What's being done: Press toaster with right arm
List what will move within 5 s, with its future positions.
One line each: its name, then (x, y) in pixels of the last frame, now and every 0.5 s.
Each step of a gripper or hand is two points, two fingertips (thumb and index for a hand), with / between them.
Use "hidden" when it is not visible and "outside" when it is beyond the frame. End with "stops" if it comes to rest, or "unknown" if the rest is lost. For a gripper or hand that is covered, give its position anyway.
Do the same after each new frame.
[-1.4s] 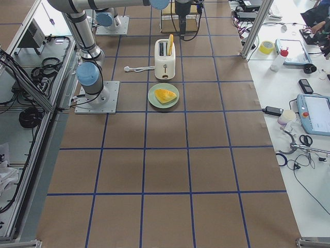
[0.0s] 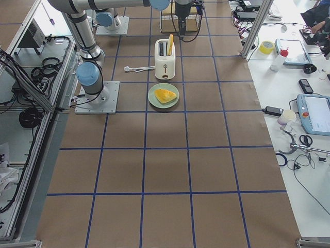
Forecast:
robot gripper: (181, 40)/(181, 39) (176, 45)/(177, 44) (171, 56)/(172, 56) (166, 69)/(168, 68) stops
human hand: (313, 29)/(311, 32) (313, 29)/(311, 32) (311, 27)/(308, 29) (309, 25)/(306, 27) stops

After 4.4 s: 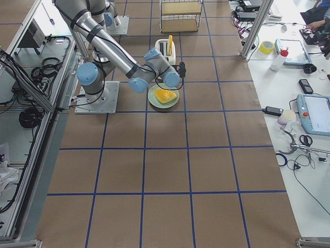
robot gripper: (164, 67)/(166, 67) (164, 68)/(166, 68) (164, 69)/(166, 69) (164, 71)/(166, 71) (165, 72)/(166, 72) (166, 73)/(168, 73) (168, 73)/(169, 73) (170, 61)/(171, 60) (173, 43)/(174, 43) (177, 38)/(178, 38) (181, 34)/(181, 33)

